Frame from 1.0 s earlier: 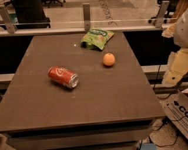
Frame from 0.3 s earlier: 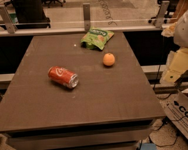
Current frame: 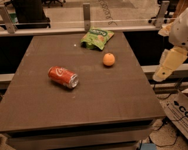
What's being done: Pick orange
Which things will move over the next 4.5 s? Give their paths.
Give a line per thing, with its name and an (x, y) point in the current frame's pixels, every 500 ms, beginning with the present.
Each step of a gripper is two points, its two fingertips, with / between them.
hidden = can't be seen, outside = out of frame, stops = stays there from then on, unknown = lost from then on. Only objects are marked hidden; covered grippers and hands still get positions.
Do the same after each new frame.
orange: (109, 59) (109, 59) (109, 59) (109, 59) (109, 59) (109, 60) (108, 60) (108, 60) (108, 58) (111, 49)
robot gripper: (156, 79)/(159, 33) (141, 73)/(148, 32) (127, 71)/(137, 36) (119, 71)/(130, 40) (112, 71)/(123, 43) (106, 72)/(117, 47) (105, 70)/(113, 51) (103, 68)/(109, 55) (103, 65)/(109, 54) (106, 57)/(112, 45)

